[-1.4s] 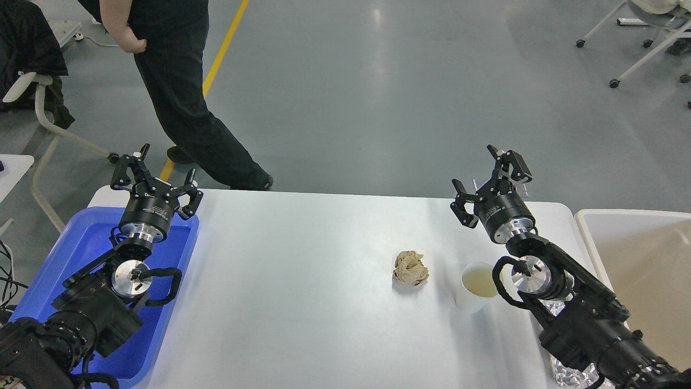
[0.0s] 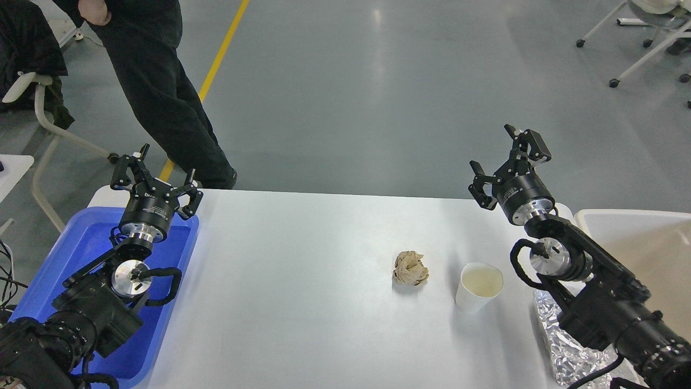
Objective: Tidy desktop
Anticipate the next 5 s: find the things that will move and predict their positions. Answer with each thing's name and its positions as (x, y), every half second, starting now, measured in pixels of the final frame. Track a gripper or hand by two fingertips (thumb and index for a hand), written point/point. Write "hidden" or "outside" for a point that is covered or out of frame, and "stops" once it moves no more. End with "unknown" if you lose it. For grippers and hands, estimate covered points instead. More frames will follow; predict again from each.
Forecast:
white paper cup: (478, 287) (478, 287) (478, 287) (478, 287) (478, 287) (478, 287) (478, 287) (478, 287) (477, 275) (461, 233) (466, 140)
hand on the left: outside outside (69, 14)/(71, 26) (48, 45)/(49, 53) (46, 54)/(43, 60) (60, 47)/(55, 54) (67, 47)/(61, 54) (70, 49)/(64, 56) (71, 53)/(65, 62) stops
hand on the right: (108, 14)/(102, 24) (101, 20)/(108, 29) (120, 31)/(131, 38) (125, 26)/(133, 28) (123, 25)/(128, 29) (137, 18)/(141, 24) (147, 19)/(150, 25) (154, 22)/(158, 28) (151, 20)/(154, 27) stops
robot's right gripper: (514, 126)/(481, 158) (489, 124)/(471, 161) (472, 93)/(485, 126) (486, 128)/(517, 143) (510, 177)/(546, 178) (493, 221)/(528, 218) (482, 253)/(516, 246) (476, 269)/(495, 263) (484, 265)/(484, 265) (469, 236)/(469, 236) (464, 137)/(464, 137)

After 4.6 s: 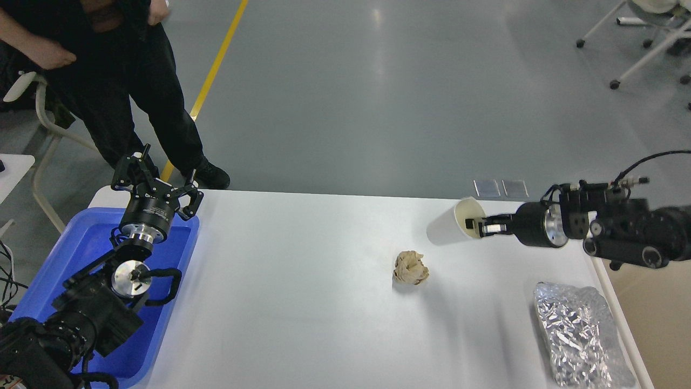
white paper cup: (456, 221) (468, 122) (642, 84) hidden hidden (687, 289) hidden hidden hidden hidden hidden
robot's right gripper: (462, 221)/(462, 221) (478, 117)/(478, 117) (641, 76)/(641, 76) outside outside outside outside (687, 277)/outside outside outside outside

